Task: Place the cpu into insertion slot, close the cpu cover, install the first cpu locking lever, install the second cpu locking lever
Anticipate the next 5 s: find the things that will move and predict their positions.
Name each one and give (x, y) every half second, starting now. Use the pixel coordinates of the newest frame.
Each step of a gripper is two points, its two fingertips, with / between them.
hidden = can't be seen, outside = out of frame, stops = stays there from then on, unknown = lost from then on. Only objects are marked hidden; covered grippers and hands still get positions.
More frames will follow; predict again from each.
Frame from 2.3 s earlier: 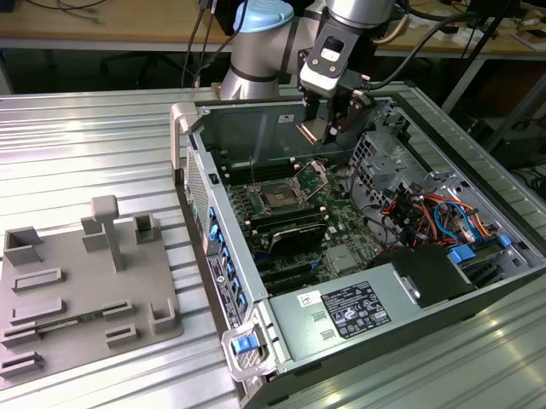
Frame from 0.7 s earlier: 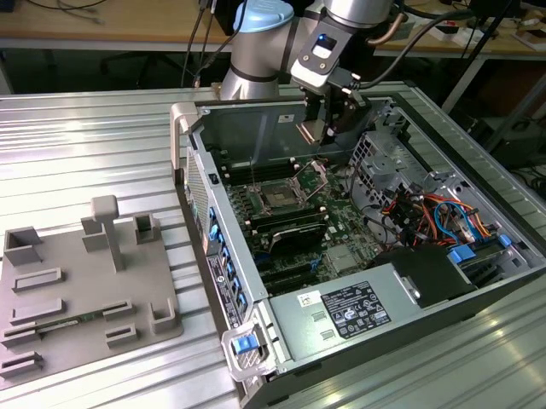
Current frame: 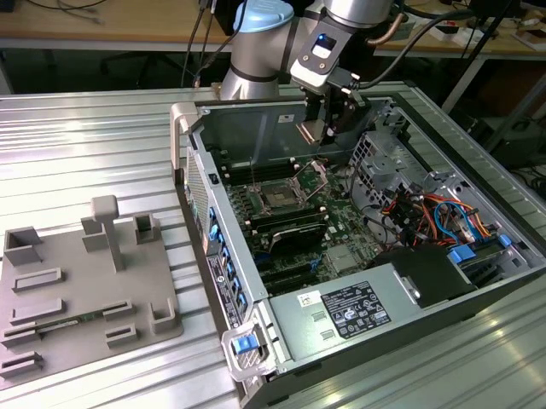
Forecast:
square silver CPU: (314, 132) (314, 132) (314, 132) (314, 132) (314, 132) (314, 132) (312, 133) (310, 134) (307, 136) stops
gripper: (326, 140)/(311, 121) (326, 140)/(311, 121) (326, 140)/(312, 121) (326, 140)/(312, 121) (326, 141)/(312, 121) (326, 141)/(312, 121) (326, 141)/(313, 122) (320, 144)/(309, 125) (315, 146)/(304, 126) stops

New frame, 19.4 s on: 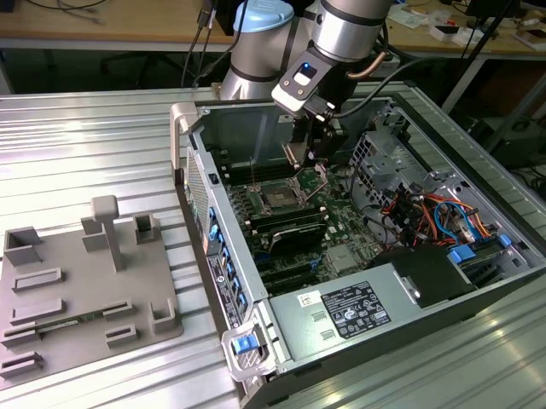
square silver CPU: (299, 153) (298, 156) (297, 159) (296, 160) (295, 162) (295, 162) (295, 162) (294, 163) (293, 164) (291, 166) (290, 168)
gripper: (309, 162)/(298, 143) (309, 163)/(298, 143) (306, 168)/(296, 149) (306, 170)/(294, 150) (306, 170)/(293, 151) (306, 170)/(293, 151) (305, 170)/(293, 151) (305, 171)/(293, 152) (305, 171)/(293, 152) (305, 171)/(292, 153) (300, 175)/(289, 157)

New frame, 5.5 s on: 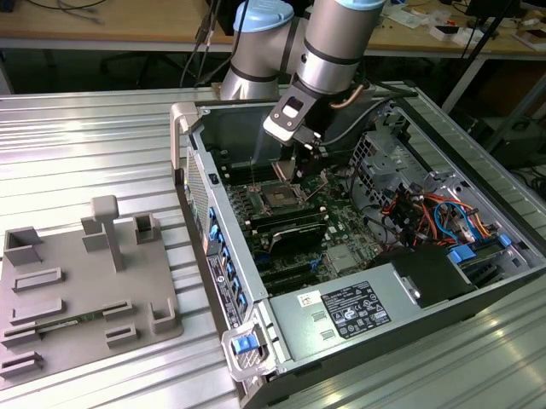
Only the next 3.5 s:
square silver CPU: (288, 170) (287, 173) (285, 175) (284, 176) stops

